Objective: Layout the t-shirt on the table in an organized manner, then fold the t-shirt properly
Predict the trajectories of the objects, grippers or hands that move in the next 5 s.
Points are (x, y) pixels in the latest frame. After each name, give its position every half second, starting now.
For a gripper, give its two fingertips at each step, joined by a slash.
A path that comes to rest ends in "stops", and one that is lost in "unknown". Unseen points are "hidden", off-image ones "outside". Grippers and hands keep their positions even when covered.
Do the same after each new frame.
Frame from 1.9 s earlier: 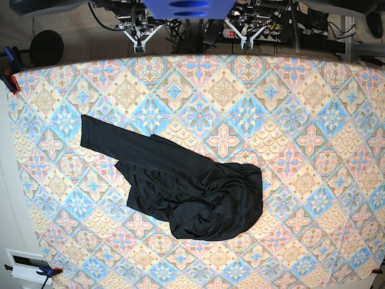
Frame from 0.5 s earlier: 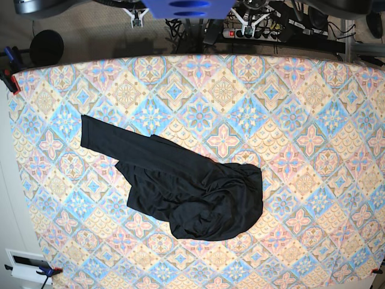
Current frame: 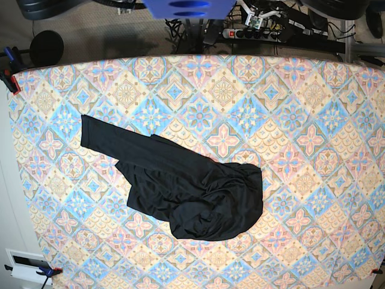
robot's left gripper: (243, 21)/(243, 21) (240, 38)/(240, 38) (237, 74)/(236, 73) (247, 125)/(241, 122) (249, 132)/(236, 126) (249, 125)/(236, 119) (282, 129)/(269, 127) (289, 122)/(276, 120) stops
robot's right gripper: outside (109, 19)/(109, 19) (114, 68)/(114, 68) (163, 102)/(162, 103) (191, 153)/(189, 154) (208, 143)/(202, 147) (223, 173)/(216, 177) (245, 183)/(238, 188) (237, 191)/(223, 200) (233, 185)/(219, 193) (224, 186)/(223, 187)

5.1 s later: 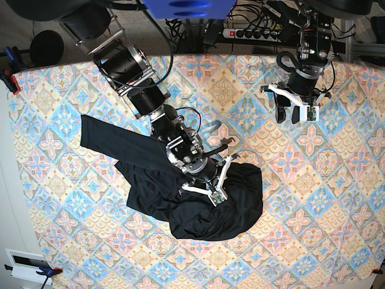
robot's right gripper: (223, 187)/(222, 187) (233, 205)/(232, 205) (227, 214)/(224, 217) (231, 180)/(220, 189) (227, 182)/(217, 191) (227, 185)/(218, 195) (225, 188)/(216, 197) (221, 199)/(221, 200) (221, 199)/(221, 200) (220, 215)/(220, 215) (222, 214)/(220, 216)

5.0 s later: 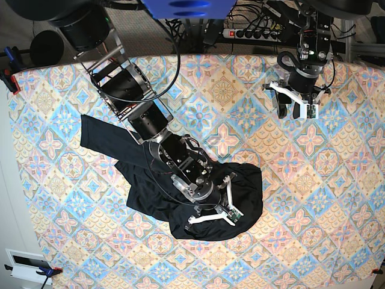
black long-sleeved t-shirt: (184, 182) (184, 182) (184, 182) (184, 182) (184, 182) (184, 183) (184, 184) (182, 187) (174, 180) (174, 172) (178, 167)
robot's left gripper: (290, 118)/(277, 117) (290, 118)/(277, 117) (290, 118)/(277, 117) (290, 117)/(277, 117) (290, 117)/(277, 117) (290, 118)/(277, 117) (290, 122)/(277, 121) (290, 121)/(277, 121) (281, 135)/(268, 134) (272, 145)/(259, 143) (287, 160)/(273, 159)
robot's right gripper: (222, 214)/(220, 216) (222, 213)/(219, 217) (223, 212)/(219, 216) (211, 199)/(208, 203) (215, 201)/(211, 205) (212, 203)/(212, 204) (228, 229)/(228, 229) (197, 241)/(197, 242) (121, 184)/(121, 184) (219, 98)/(219, 98) (219, 81)/(218, 82)

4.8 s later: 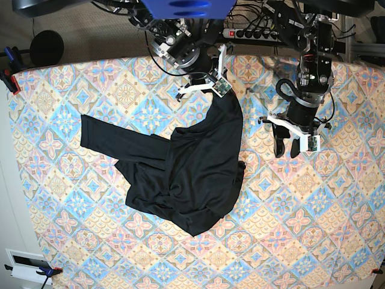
black long-sleeved t-shirt: (178, 166) (177, 167) (172, 175) (162, 185) (139, 192) (119, 187) (119, 185) (119, 183) (119, 188) (118, 205) (117, 221)
robot's left gripper: (287, 156)/(274, 155) (286, 161)/(273, 160) (271, 146)/(258, 144) (261, 142)/(248, 139) (262, 137)/(249, 135) (245, 138)/(232, 134) (205, 150)/(193, 145) (177, 152)/(166, 147) (186, 148)/(175, 142) (201, 138)/(190, 133) (219, 138)/(208, 133)
robot's right gripper: (225, 88)/(224, 88) (190, 98)/(189, 98) (170, 186)/(169, 186) (116, 242)/(115, 242) (62, 259)/(61, 259) (24, 231)/(24, 231) (47, 200)/(47, 200) (47, 209)/(46, 209) (72, 281)/(71, 281) outside outside

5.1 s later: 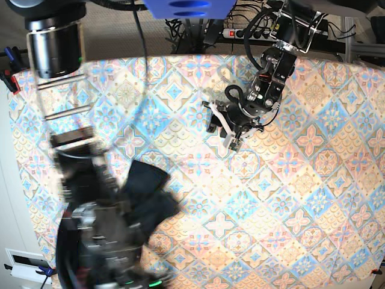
black long-sleeved t-shirt: (117, 224) (159, 239) (193, 246) (203, 243) (176, 248) (149, 241) (161, 207) (178, 171) (247, 172) (228, 197) (183, 207)
robot's left gripper: (218, 136)/(207, 131) (219, 131)/(208, 127) (218, 129)/(207, 124) (215, 129)/(204, 125) (215, 125)/(204, 121) (217, 125)/(206, 122) (216, 126)/(205, 123) (216, 128)/(205, 124) stops

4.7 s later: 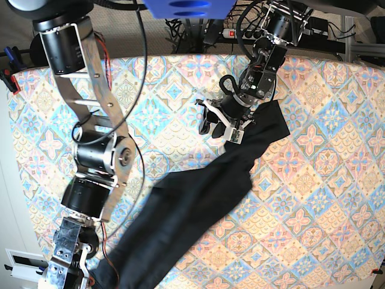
black long-sleeved t-shirt: (191, 205) (178, 209) (164, 213) (150, 217) stops
robot's left gripper: (214, 128)/(203, 125) (210, 127)/(199, 123) (210, 127)/(199, 123) (208, 131)/(197, 127) (196, 127)/(193, 125) (195, 171)/(195, 171) (205, 176)/(205, 176) (216, 137)/(216, 136) (224, 107)/(224, 107) (215, 175)/(215, 175) (207, 210)/(207, 210)
robot's right gripper: outside outside outside (130, 196)/(127, 196) (163, 193)/(163, 193) (80, 194)/(80, 194) (78, 194)/(78, 194) (70, 190)/(70, 190) (70, 190)/(70, 190) (73, 180)/(73, 180) (73, 182)/(73, 182)

